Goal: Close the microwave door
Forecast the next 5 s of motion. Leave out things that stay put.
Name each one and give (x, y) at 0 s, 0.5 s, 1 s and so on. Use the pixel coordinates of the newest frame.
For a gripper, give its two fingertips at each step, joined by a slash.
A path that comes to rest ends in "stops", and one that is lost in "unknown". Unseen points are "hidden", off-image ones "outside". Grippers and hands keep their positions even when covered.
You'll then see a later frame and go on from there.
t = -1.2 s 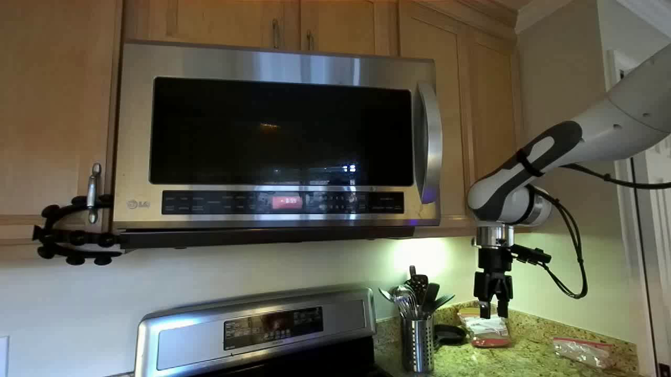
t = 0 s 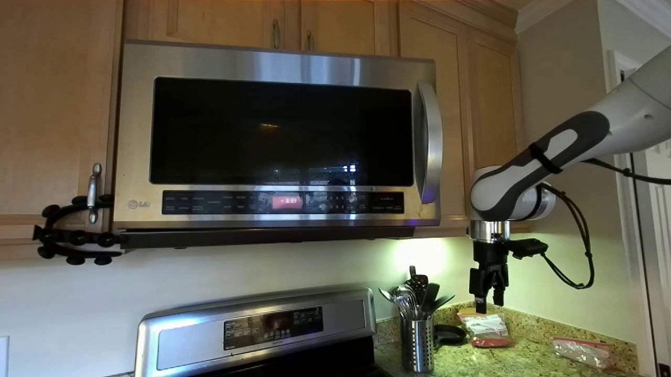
gripper: (499, 305)/(483, 313) (502, 286)/(479, 295) (494, 278)/(469, 288) (490, 280)/(463, 291) (478, 273)/(450, 284) (478, 273)/(449, 284) (475, 268)/(447, 281) (466, 251)/(444, 261) (441, 220)/(435, 222) (425, 205)/(424, 206) (421, 211)/(421, 211)

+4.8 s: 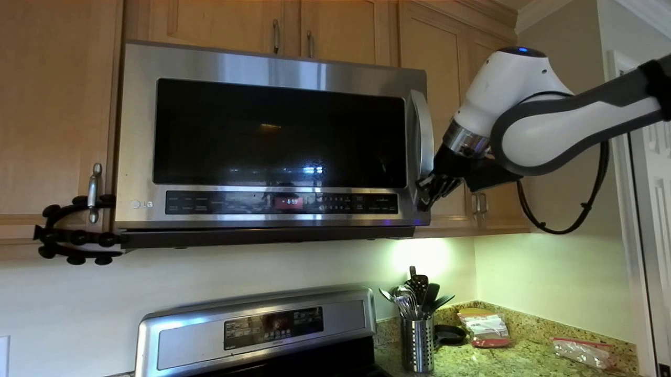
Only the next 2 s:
gripper: (424, 208)/(423, 208) (413, 214)/(412, 214) (397, 216)/(396, 217) (392, 216)/(392, 217) (391, 226)/(391, 226)

